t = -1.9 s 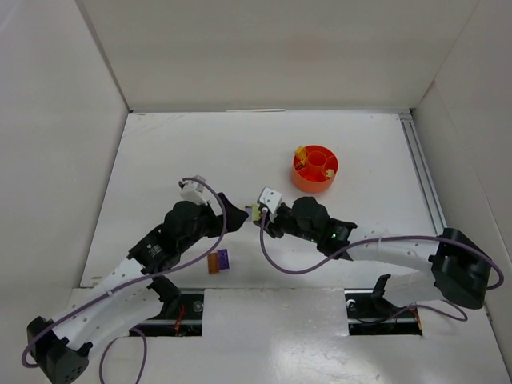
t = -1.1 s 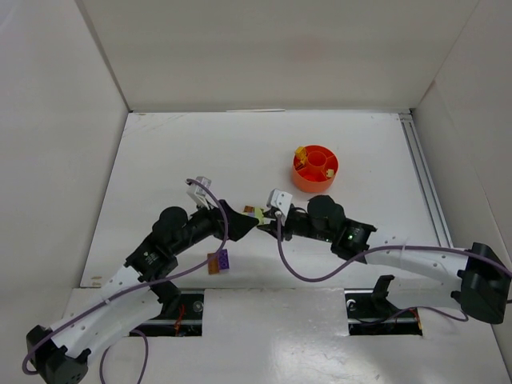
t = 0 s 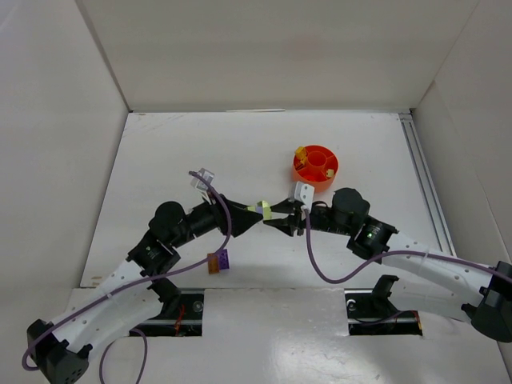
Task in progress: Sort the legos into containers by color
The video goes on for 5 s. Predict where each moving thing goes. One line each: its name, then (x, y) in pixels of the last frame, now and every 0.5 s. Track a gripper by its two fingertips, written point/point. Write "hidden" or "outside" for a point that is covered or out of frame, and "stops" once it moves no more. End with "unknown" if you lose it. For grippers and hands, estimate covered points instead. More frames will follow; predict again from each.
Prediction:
large light green lego brick: (266, 210) (265, 208) (286, 186) (309, 176) (329, 167) hidden (328, 170) stops
lavender lego brick: (259, 210) (258, 209) (249, 205) (245, 198) (242, 192) (244, 192) (251, 194) (264, 200) (261, 199) stops
small light green lego brick: (252, 210) (251, 208) (242, 204) hidden hidden hidden hidden (257, 196) (253, 197) stops
robot's left gripper: (252, 207)/(261, 213) (253, 207)/(258, 210) (243, 204)/(250, 206) (240, 203)/(249, 203) (234, 194)/(242, 193) (237, 193)/(245, 192) (245, 194)/(253, 195) (260, 196)/(265, 200) (257, 195)/(260, 201) stops
robot's right gripper: (262, 220)/(265, 210) (262, 218)/(264, 207) (283, 195)/(288, 186) (335, 162)/(342, 156) (333, 166)/(339, 160) (330, 170)/(337, 162) (326, 165)/(338, 152) (277, 213)/(281, 188) (262, 214)/(267, 187) (254, 213)/(257, 190) (254, 206)/(255, 193)

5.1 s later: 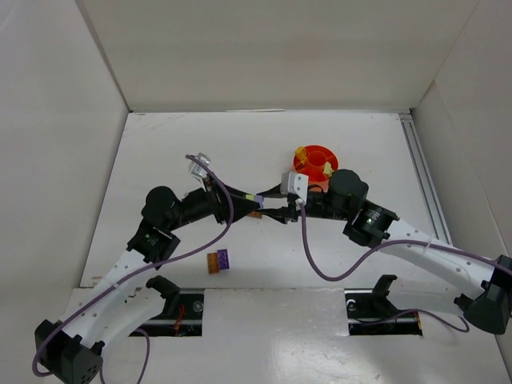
robot's left gripper: (254, 196)/(258, 202) (256, 193)/(261, 197) (250, 164)/(259, 164) (241, 158)/(250, 158) (243, 157)/(252, 157) (247, 158)/(255, 158) (263, 157)/(272, 159) (310, 152)/(320, 156) (326, 155)/(335, 159) (325, 160)/(334, 165) (324, 159)/(333, 163)
robot's right gripper: (255, 206)/(257, 193) (314, 168)/(321, 160) (330, 146)/(336, 138) (329, 149)/(331, 141) (327, 157)/(328, 148) (326, 159)/(326, 145) (337, 145)/(342, 130) (382, 142)/(405, 136) (387, 156)/(410, 156) stops

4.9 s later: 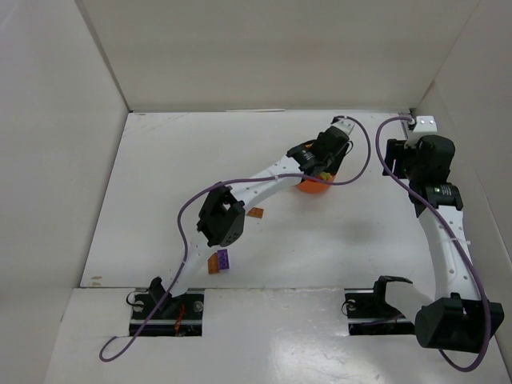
robot's left gripper: (324, 159)/(333, 163) (323, 158)/(335, 164) (322, 158)/(337, 164) (324, 159)/(335, 164) (321, 154)/(339, 162) (276, 147)/(309, 153) (201, 220)/(227, 201) (174, 238)/(187, 210) (170, 239)/(183, 212) (171, 238)/(185, 211) (174, 235)/(190, 209)
robot's right gripper: (386, 158)/(409, 158) (383, 159)/(405, 158) (382, 159)/(403, 158) (380, 160)/(401, 158) (375, 159)/(396, 155) (344, 165)/(370, 153) (258, 228)/(276, 209) (218, 268)/(238, 251) (215, 261)/(236, 251) (225, 257)/(237, 252) (222, 254)/(231, 248)

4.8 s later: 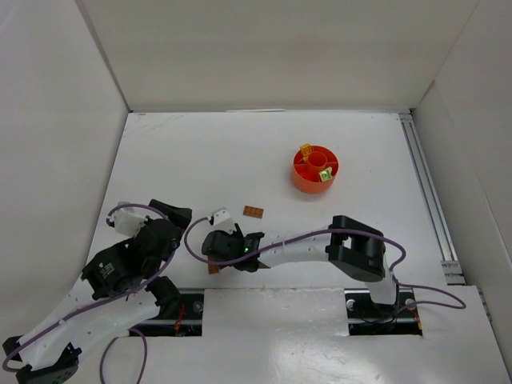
robot's left gripper: (174, 235)/(189, 209) (175, 234)/(190, 208) (196, 213)/(220, 193) (209, 180)/(233, 164) (214, 171)/(239, 156) (213, 171)/(238, 156) (212, 172)/(237, 156) (212, 172)/(237, 157) (212, 175)/(236, 160) (200, 210)/(224, 193) (194, 229)/(216, 208)
robot's right gripper: (221, 254)/(235, 247) (223, 250)/(231, 245) (272, 171)/(281, 166) (323, 138)/(331, 134) (323, 141)/(330, 138) (323, 140)/(331, 137) (322, 146)/(330, 142) (320, 149)/(332, 143) (321, 142)/(334, 136) (271, 174)/(280, 156) (248, 216)/(251, 198)

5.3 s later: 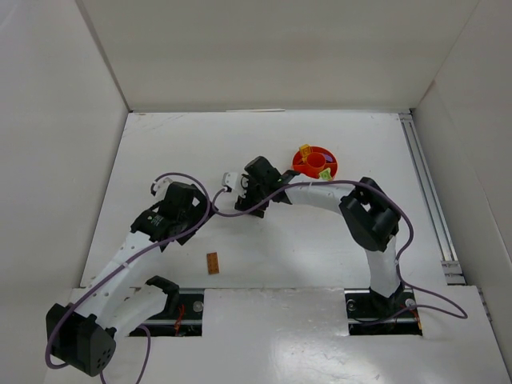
brown lego plate: hidden hidden hidden (303, 144) (309, 152) (312, 152) (312, 155) (315, 155) (315, 155) hidden (310, 155)
robot's left gripper: (193, 231)/(215, 210) (191, 230)/(213, 209) (190, 229)/(212, 208) (192, 226)/(215, 206) (195, 233)/(218, 214) (195, 238)/(218, 218) (195, 248)/(218, 229) stops
robot's right gripper: (249, 213)/(253, 196) (249, 209)/(250, 202) (249, 201)/(251, 194) (296, 145)/(302, 139) (307, 154)/(312, 149) (309, 154)/(314, 149) (308, 159)/(316, 151) (311, 156)/(319, 148) (308, 159)/(318, 149) (306, 162)/(313, 156) (306, 160)/(313, 154)

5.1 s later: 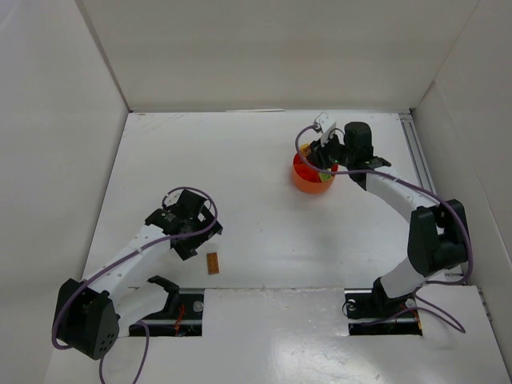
brown lego plate: (213, 263) (213, 263) (213, 263) (213, 263) (213, 263) (213, 263) (213, 263) (217, 261) (224, 254) hidden hidden
robot's left gripper: (196, 251)/(219, 233) (196, 252)/(219, 233) (196, 252)/(219, 234) (197, 250)/(220, 232) (198, 247)/(221, 229) (198, 252)/(220, 236) (207, 266)/(228, 254) (209, 263)/(228, 250) (220, 254)/(228, 249) (228, 227)/(236, 222) (269, 144)/(277, 142)
robot's right gripper: (307, 157)/(313, 150) (306, 157)/(309, 149) (307, 161)/(310, 154) (308, 159)/(311, 151) (310, 159)/(314, 149) (320, 139)/(329, 127) (327, 143)/(338, 133) (326, 149)/(337, 140) (326, 148)/(338, 139) (333, 152)/(347, 141) (367, 163)/(397, 161)

